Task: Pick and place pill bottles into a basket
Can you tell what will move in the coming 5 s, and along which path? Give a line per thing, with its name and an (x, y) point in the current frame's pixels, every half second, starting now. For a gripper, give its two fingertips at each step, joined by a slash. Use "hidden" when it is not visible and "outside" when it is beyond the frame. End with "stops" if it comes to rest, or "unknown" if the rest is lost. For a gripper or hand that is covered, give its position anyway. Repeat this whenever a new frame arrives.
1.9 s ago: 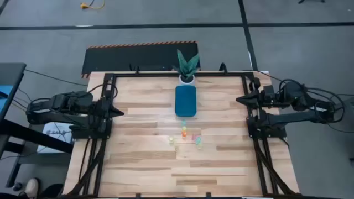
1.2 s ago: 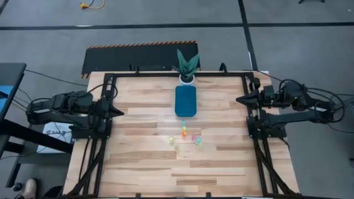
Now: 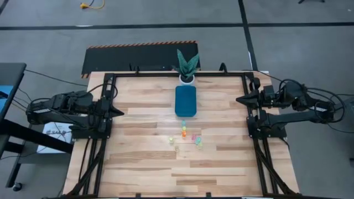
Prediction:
robot's left gripper: (125, 114)/(125, 114) (126, 114)/(126, 114) (126, 110)/(126, 110) (128, 107)/(128, 107) (138, 105)/(138, 105) (151, 112)/(151, 112) (145, 109)/(145, 109) (142, 105)/(142, 105) stops
robot's right gripper: (236, 100)/(236, 100) (236, 100)/(236, 100) (236, 100)/(236, 100) (240, 93)/(240, 93) (246, 85)/(246, 85) (225, 91)/(225, 91) (213, 112)/(213, 112) (211, 132)/(212, 128) (209, 143)/(210, 136) (205, 146)/(209, 140) (203, 148)/(206, 142)

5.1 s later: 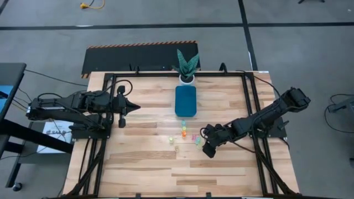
robot's right gripper: (203, 147)/(206, 141) (201, 149)/(204, 143) (197, 151)/(201, 145) (196, 149)/(199, 144) (196, 149)/(199, 144) (197, 149)/(199, 146) (198, 151)/(200, 148) (203, 149)/(205, 147) (209, 139)/(211, 137) (212, 123)/(214, 120) (202, 103)/(204, 101)

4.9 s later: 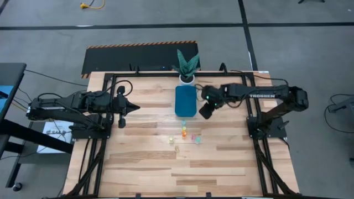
robot's right gripper: (205, 107)/(208, 105) (190, 97)/(192, 94) (183, 102)/(184, 99) (183, 106)/(184, 103) (183, 107)/(184, 104) (183, 108)/(184, 105) (180, 112)/(181, 109) stops

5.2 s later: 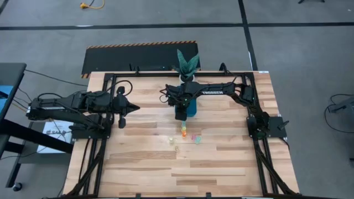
robot's right gripper: (179, 111)/(180, 108) (179, 112)/(180, 108) (179, 112)/(180, 108) (181, 113)/(181, 108) (184, 113)/(184, 108) (185, 109)/(186, 105) (193, 104)/(194, 100) (206, 110)/(207, 105) (212, 130)/(214, 126) (205, 145)/(206, 141) (200, 144)/(202, 138)

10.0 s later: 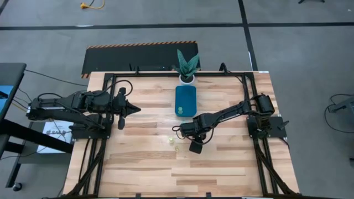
robot's right gripper: (197, 144)/(198, 140) (202, 143)/(203, 140) (210, 136)/(211, 133) (209, 125)/(210, 122) (196, 103)/(197, 100) (193, 102)/(194, 99) (191, 106)/(191, 102) (191, 109)/(192, 106) (190, 109)/(190, 106) stops

